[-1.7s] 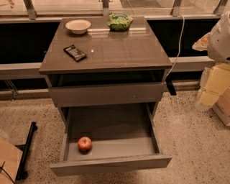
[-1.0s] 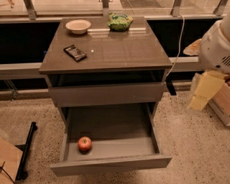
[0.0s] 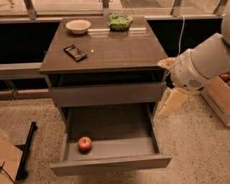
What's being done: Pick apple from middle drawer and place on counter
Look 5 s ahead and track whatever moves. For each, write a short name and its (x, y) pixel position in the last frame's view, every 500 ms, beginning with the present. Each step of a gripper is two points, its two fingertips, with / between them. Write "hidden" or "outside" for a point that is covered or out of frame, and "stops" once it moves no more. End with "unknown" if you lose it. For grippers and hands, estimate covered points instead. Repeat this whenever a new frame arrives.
robot gripper with yellow fingers: (157, 64)/(159, 117) (151, 76)/(145, 125) (143, 85)/(133, 130) (133, 92)/(122, 134) (126, 99)/(114, 138) (119, 105)/(108, 143) (109, 112)/(100, 147) (108, 114)/(98, 146) (108, 116)/(97, 147) (105, 119)/(95, 150) (100, 122)/(91, 151)

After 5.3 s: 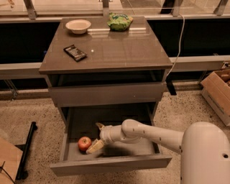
red apple: (85, 144) (85, 144) (85, 143) (87, 142) (95, 140) (106, 132) (117, 119) (120, 93) (123, 67) (124, 59) (124, 51)
robot gripper with yellow fingers: (96, 124)/(87, 152) (90, 126)/(82, 154) (86, 130)/(79, 151) (85, 133)/(80, 147) (92, 131)/(88, 145) (103, 123)/(98, 136) (113, 109)/(109, 123) (116, 83)/(111, 99) (118, 57)/(114, 74) (119, 49)/(114, 66) (121, 40)/(114, 57)

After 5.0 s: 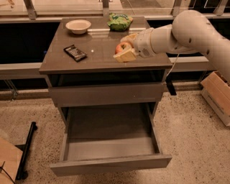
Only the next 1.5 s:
red apple: (124, 51) (125, 42) (126, 38) (127, 39)
robot gripper with yellow fingers: (121, 40)/(114, 57) (123, 31)/(115, 45) (126, 27)/(116, 40) (128, 29)/(117, 39)

